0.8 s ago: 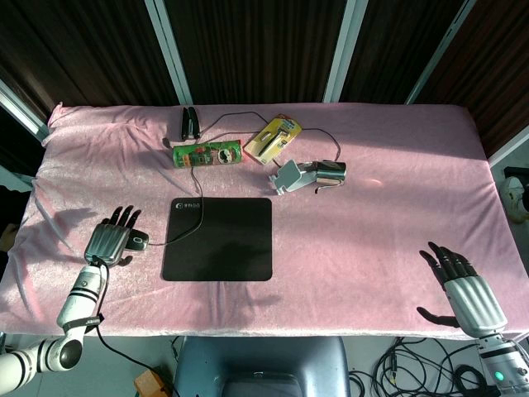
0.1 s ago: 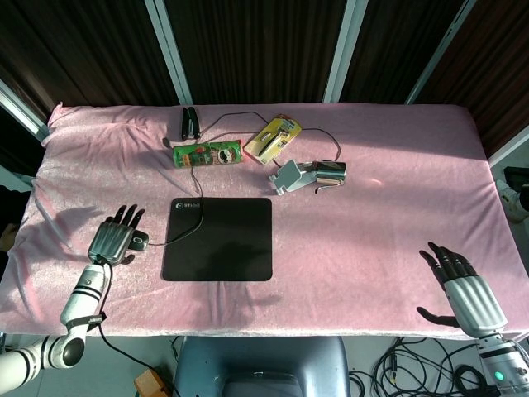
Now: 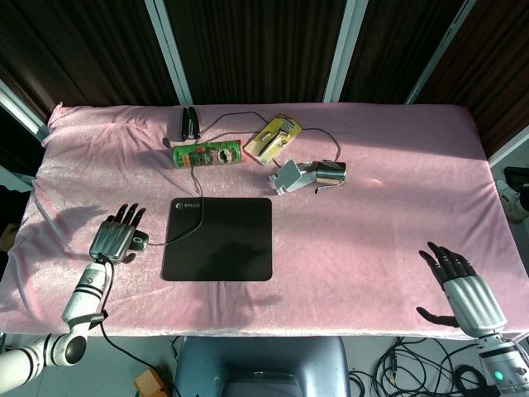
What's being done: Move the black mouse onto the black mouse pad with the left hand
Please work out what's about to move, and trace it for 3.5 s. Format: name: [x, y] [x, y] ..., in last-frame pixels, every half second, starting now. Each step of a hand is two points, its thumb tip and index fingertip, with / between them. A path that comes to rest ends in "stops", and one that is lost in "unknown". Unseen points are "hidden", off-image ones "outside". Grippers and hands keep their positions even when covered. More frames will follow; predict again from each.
black wired mouse: [129, 239] [135, 239] [149, 241] [190, 253] [198, 253] stops
left hand: [135, 254]/[145, 208] [142, 253]/[149, 218] [156, 256]/[161, 228] [196, 267]/[205, 241] [204, 269]/[211, 233] [198, 270]/[214, 231] [136, 265]/[147, 217] [82, 287]/[78, 237]

